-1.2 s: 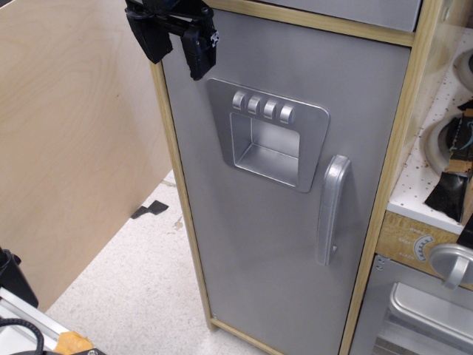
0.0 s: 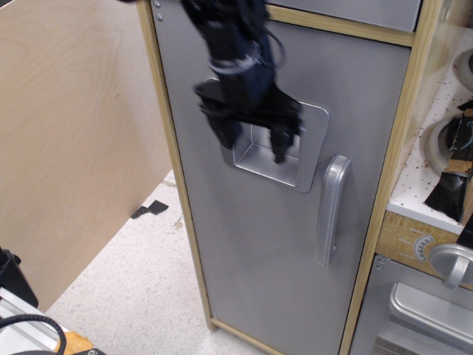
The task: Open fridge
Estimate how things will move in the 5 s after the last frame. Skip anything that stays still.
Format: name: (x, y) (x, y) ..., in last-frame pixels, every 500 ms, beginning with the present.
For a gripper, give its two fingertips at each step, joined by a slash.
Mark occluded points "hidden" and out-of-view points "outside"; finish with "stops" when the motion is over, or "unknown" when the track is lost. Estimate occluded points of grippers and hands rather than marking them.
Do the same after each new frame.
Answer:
silver fridge door: (276, 188) (276, 188) (276, 188) (276, 188) (273, 192) (263, 201) (254, 209) (252, 210) (252, 210) (252, 210) (239, 217)
black robot gripper: (228, 147)/(279, 163) (273, 165)/(323, 179) (303, 175)/(353, 186) (309, 195)/(344, 203) (306, 214)/(331, 221) (284, 230)/(309, 237) (275, 241)/(319, 254) (336, 248)/(401, 275) (382, 225)/(445, 261) (362, 178)/(414, 212) (316, 188)/(367, 220)

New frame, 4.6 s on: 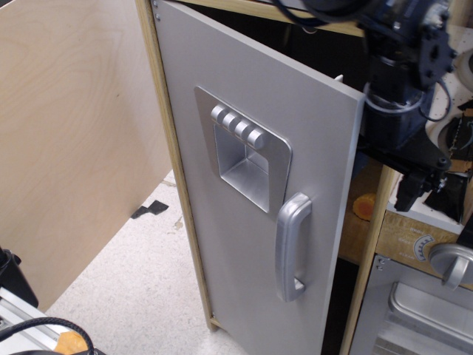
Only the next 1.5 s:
silver fridge door: (252, 210) (231, 218) (192, 225) (161, 231)
black robot gripper: (350, 177)/(401, 211) (302, 183)/(352, 214) (228, 159)/(272, 188) (169, 140)/(209, 167)

